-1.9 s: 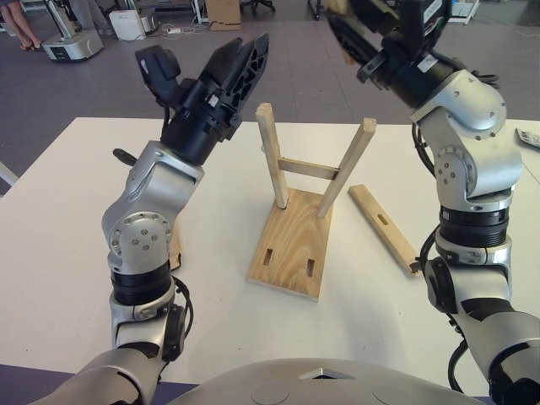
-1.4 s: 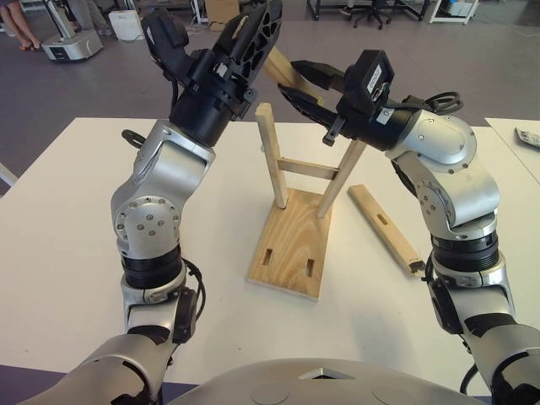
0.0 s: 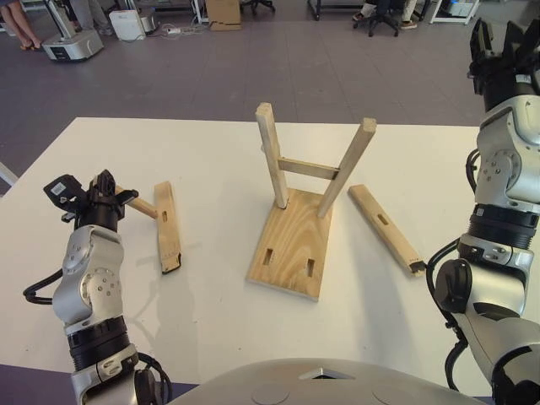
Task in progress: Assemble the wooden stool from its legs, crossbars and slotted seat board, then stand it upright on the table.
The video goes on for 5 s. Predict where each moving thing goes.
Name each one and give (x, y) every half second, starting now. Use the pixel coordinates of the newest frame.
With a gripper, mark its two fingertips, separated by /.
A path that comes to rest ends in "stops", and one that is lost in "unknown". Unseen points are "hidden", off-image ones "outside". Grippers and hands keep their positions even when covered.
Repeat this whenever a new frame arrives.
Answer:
short wooden crossbar: (132, 201) (144, 202) (156, 202) (188, 215) (195, 216) (191, 197) (191, 102) (191, 8) (217, 22) (243, 37) (267, 73)
slotted wooden leg: (168, 226) (167, 227) (170, 233) (197, 244) (198, 244) (203, 223) (226, 129) (249, 35) (274, 57) (298, 78) (322, 112)
left gripper: (102, 172)/(107, 170) (123, 175)/(128, 172) (147, 183)/(156, 180) (186, 220)/(200, 218) (180, 244)/(207, 245) (187, 240)/(214, 241) (210, 161)/(234, 161) (233, 83)/(253, 81) (234, 108)/(250, 109) (234, 133)/(247, 137) (230, 162)/(240, 169)
right gripper: (479, 18)/(510, 21) (463, 31)/(495, 32) (456, 31)/(488, 31) (447, 40)/(479, 40) (439, 51)/(469, 51) (429, 52)/(458, 53) (385, 26)/(415, 26) (342, 0)/(371, 0) (344, 0)/(366, 0) (346, 0)/(360, 0) (345, 29)/(353, 26)

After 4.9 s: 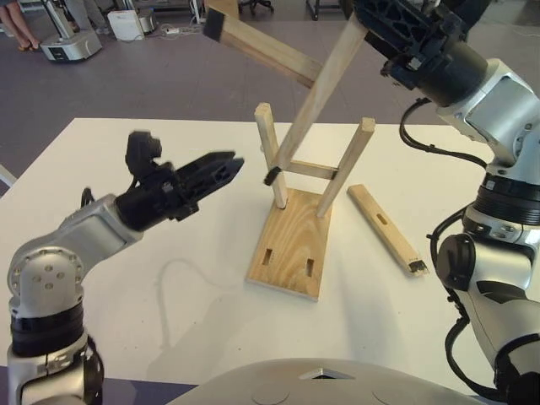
slotted wooden seat board with two legs and crossbar attached: (298, 224) (298, 224) (298, 224) (298, 224) (303, 216) (299, 211) stops
short wooden crossbar: (263, 49) (282, 171) (289, 214) (289, 216) (289, 220) (292, 218) stops
slotted wooden leg: (318, 94) (336, 184) (342, 217) (341, 220) (338, 223) (343, 217) (345, 214) stops
slotted wooden leg: (386, 230) (386, 230) (386, 230) (386, 230) (386, 230) (386, 230) (386, 230) (385, 229) (394, 142) (354, 35) (291, 64)
left gripper: (235, 153)/(244, 159) (212, 202)/(225, 206) (204, 222)/(220, 226) (207, 222)/(222, 226) (211, 219)/(226, 224) (216, 219)/(231, 224) (218, 221)/(233, 225) (211, 225)/(228, 226) (188, 163)/(204, 163) (189, 36)/(204, 37) (222, 4)/(240, 7)
right gripper: (348, 0)/(356, 0) (335, 146)/(339, 130) (328, 201)/(332, 180) (327, 206)/(331, 184) (322, 218)/(327, 195) (333, 230)/(340, 203) (352, 238)/(366, 213) (376, 240)/(395, 225) (390, 160)/(407, 151) (351, 63)/(365, 50) (300, 110)/(311, 85)

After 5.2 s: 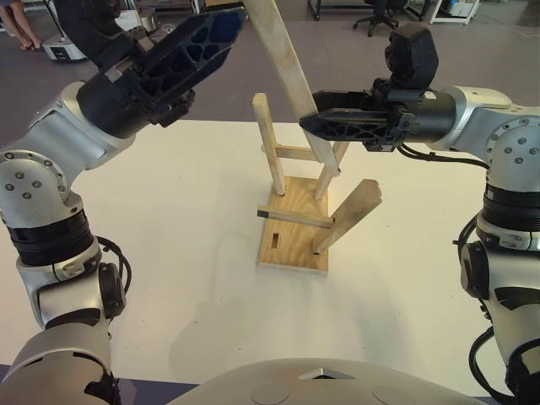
slotted wooden seat board with two legs and crossbar attached: (296, 208) (296, 208) (296, 208) (296, 208) (296, 208) (296, 208) (297, 210) (301, 213) (305, 215) stops
short wooden crossbar: (294, 217) (294, 217) (294, 217) (294, 217) (294, 217) (294, 218) (297, 222) (304, 226) (312, 228) stops
slotted wooden leg: (347, 214) (347, 214) (347, 214) (347, 214) (347, 214) (347, 215) (351, 219) (358, 223) (367, 223) stops
slotted wooden leg: (288, 69) (268, 85) (245, 82) (200, 91) (201, 187) (227, 197) (242, 204) (253, 209) (263, 216) (271, 222) (268, 223)
left gripper: (226, 6)/(245, 11) (228, 14)/(251, 14) (207, 8)/(228, 5) (155, 30)/(172, 34) (200, 153)/(203, 172) (228, 165)/(227, 186) (248, 175)/(245, 195) (263, 182)/(260, 202) (274, 191)/(274, 213) (282, 198)/(286, 222) (272, 218)/(281, 242)
right gripper: (299, 122)/(309, 95) (295, 149)/(303, 118) (302, 125)/(310, 97) (352, 36)/(366, 24) (394, 142)/(408, 139) (362, 220)/(372, 213) (352, 230)/(361, 217) (347, 238)/(355, 223) (343, 247)/(352, 231) (340, 253)/(350, 237) (352, 223)/(359, 208)

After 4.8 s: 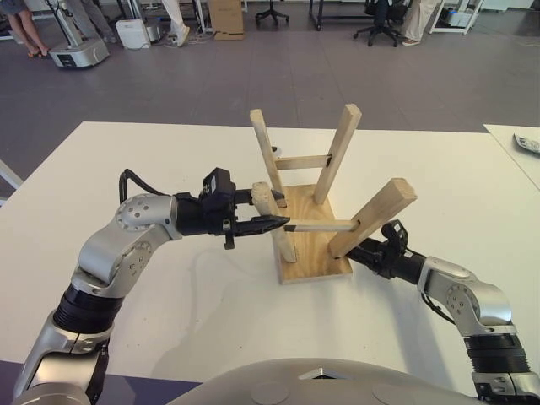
slotted wooden seat board with two legs and crossbar attached: (308, 213) (301, 217) (296, 218) (298, 213) (298, 208) (296, 206) (295, 206) (295, 205) (297, 203) (299, 201) (291, 211)
short wooden crossbar: (320, 225) (308, 231) (303, 232) (310, 223) (317, 215) (316, 213) (315, 217) (314, 217) (326, 210) (346, 201) (346, 204)
slotted wooden leg: (373, 218) (362, 224) (356, 223) (358, 211) (360, 199) (360, 196) (360, 200) (360, 200) (366, 191) (377, 178) (370, 179)
slotted wooden leg: (274, 221) (259, 225) (253, 227) (265, 223) (275, 216) (271, 213) (271, 215) (271, 216) (288, 213) (318, 213) (330, 225)
left gripper: (285, 197)/(290, 219) (253, 250)/(268, 277) (228, 273)/(250, 297) (221, 253)/(247, 271) (225, 242)/(252, 258) (179, 80)/(221, 81) (242, 118)/(282, 129) (194, 89)/(221, 89) (143, 75)/(166, 65) (140, 110)/(170, 103) (137, 123)/(167, 118)
right gripper: (341, 251)/(351, 236) (369, 181)/(372, 165) (373, 165)/(377, 144) (329, 186)/(344, 159) (292, 193)/(307, 162) (353, 80)/(383, 61) (354, 102)/(384, 83) (360, 119)/(380, 101) (371, 134)/(388, 116) (373, 150)/(388, 138) (355, 149)/(361, 139)

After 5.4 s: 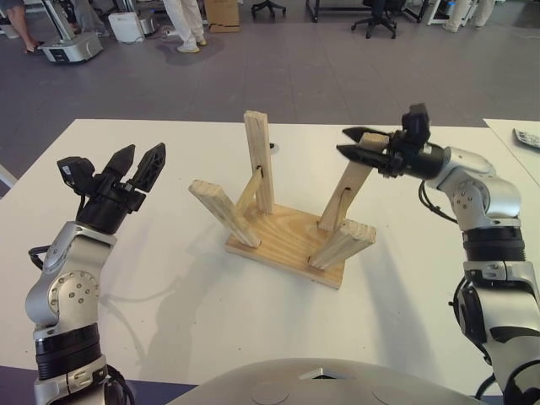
slotted wooden seat board with two legs and crossbar attached: (276, 230) (277, 229) (277, 223) (278, 219) (277, 219) (277, 218) (277, 218) (280, 216) (284, 215) (286, 217) (286, 220)
short wooden crossbar: (343, 209) (343, 208) (339, 199) (336, 194) (335, 193) (334, 190) (333, 188) (330, 177) (326, 163) (329, 162) (333, 163)
slotted wooden leg: (353, 181) (353, 179) (343, 169) (336, 163) (335, 162) (334, 161) (333, 160) (327, 166) (321, 174) (322, 178) (325, 182)
slotted wooden leg: (343, 244) (346, 240) (348, 227) (350, 218) (350, 216) (350, 213) (349, 210) (341, 187) (330, 158) (331, 156) (335, 161)
left gripper: (134, 144)/(164, 143) (159, 188)/(190, 193) (198, 210)/(222, 231) (202, 203)/(225, 230) (210, 203)/(229, 228) (229, 215)/(242, 235) (248, 228)/(255, 242) (251, 215)/(257, 217) (251, 196)/(257, 184) (232, 203)/(238, 210) (208, 217)/(214, 252)
right gripper: (336, 147)/(343, 130) (413, 183)/(429, 175) (354, 238)/(365, 225) (351, 233)/(365, 217) (348, 234)/(363, 217) (337, 237)/(349, 223) (325, 240)/(334, 228) (323, 219)/(331, 214) (324, 191)/(329, 197) (341, 220)/(344, 211) (362, 263)/(362, 233)

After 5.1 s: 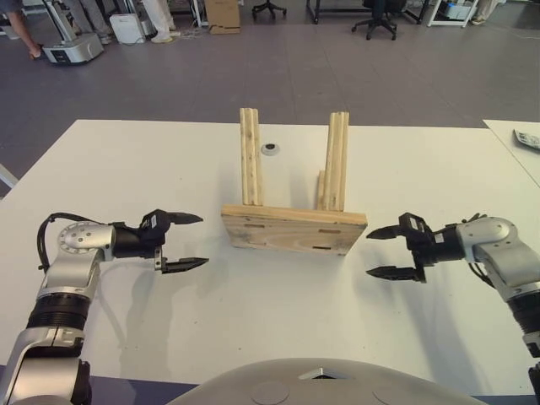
slotted wooden seat board with two legs and crossbar attached: (286, 221) (286, 221) (286, 221) (285, 148) (275, 117) (276, 107) (294, 111) stops
short wooden crossbar: (334, 164) (334, 164) (334, 164) hidden hidden (311, 139) (323, 142) stops
slotted wooden leg: (326, 182) (326, 182) (326, 182) hidden hidden (305, 121) (316, 122) stops
slotted wooden leg: (336, 162) (336, 162) (336, 162) hidden hidden (320, 160) (337, 159) stops
left gripper: (203, 219)/(209, 260) (229, 222)/(233, 255) (240, 226)/(246, 240) (219, 166)/(224, 161) (214, 128)/(218, 118) (190, 100)/(193, 84) (144, 96)/(147, 71) (148, 163)/(163, 144) (151, 197)/(172, 182) (160, 186)/(181, 172) (170, 180)/(192, 167)
right gripper: (366, 272)/(366, 237) (338, 256)/(347, 234) (335, 250)/(343, 235) (344, 182)/(350, 181) (334, 129)/(338, 135) (346, 89)/(347, 105) (388, 80)/(389, 107) (391, 141)/(406, 159) (384, 178)/(408, 192) (369, 177)/(391, 189) (362, 175)/(384, 186)

